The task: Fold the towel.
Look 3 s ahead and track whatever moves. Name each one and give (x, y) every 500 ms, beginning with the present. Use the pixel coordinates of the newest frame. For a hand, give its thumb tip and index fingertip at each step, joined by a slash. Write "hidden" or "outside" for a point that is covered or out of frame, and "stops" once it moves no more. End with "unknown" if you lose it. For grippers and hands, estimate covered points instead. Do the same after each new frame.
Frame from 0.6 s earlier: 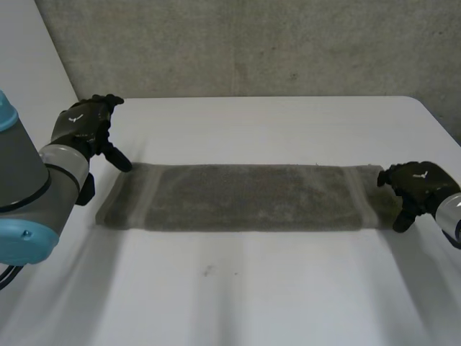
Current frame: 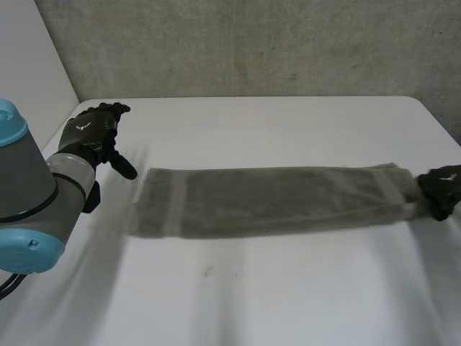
gray towel: (274, 200) (264, 205) (259, 207) (259, 206) (249, 204) (228, 206) (227, 211)
left hand: (134, 177)/(128, 109) (134, 178)/(128, 110) (149, 180)/(146, 112) (188, 199)/(193, 133) (186, 210)/(191, 146) (160, 170)/(157, 99) (198, 186)/(200, 117)
right hand: (435, 216)/(421, 195) (280, 200)/(269, 187) (221, 221)/(206, 193) (304, 213)/(286, 165) (292, 221)/(282, 200) (219, 199)/(204, 166) (264, 188)/(244, 122)

